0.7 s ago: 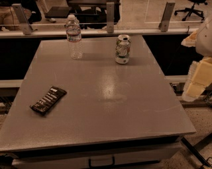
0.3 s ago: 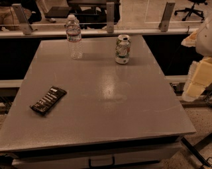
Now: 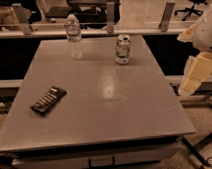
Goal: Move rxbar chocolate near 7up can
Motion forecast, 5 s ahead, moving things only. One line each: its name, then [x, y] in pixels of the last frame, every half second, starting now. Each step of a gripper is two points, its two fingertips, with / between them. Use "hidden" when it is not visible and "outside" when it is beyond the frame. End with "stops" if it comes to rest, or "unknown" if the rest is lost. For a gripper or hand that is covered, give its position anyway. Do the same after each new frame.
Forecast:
robot gripper: [184, 93]/[178, 39] [158, 83]/[150, 30] [135, 81]/[122, 30] [115, 85]/[94, 36] [95, 93]/[69, 48] [84, 100]/[51, 60] [78, 104]/[43, 69] [74, 108]/[38, 76] [71, 112]/[33, 83] [68, 113]/[33, 87] [62, 110]/[41, 95]

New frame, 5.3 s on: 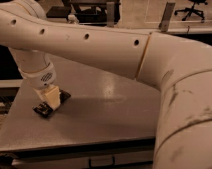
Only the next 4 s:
black rxbar chocolate bar: [52, 103] [54, 99] [62, 92] [74, 83] [85, 75] [99, 65] [111, 60] [111, 62] [110, 67]
robot gripper: [56, 107]/[48, 101] [57, 102]/[51, 97] [64, 94]/[60, 89] [76, 84]/[72, 80] [87, 75]/[84, 71] [100, 65]/[99, 61] [111, 60]/[109, 56] [111, 61]/[109, 56] [109, 65]/[105, 53]

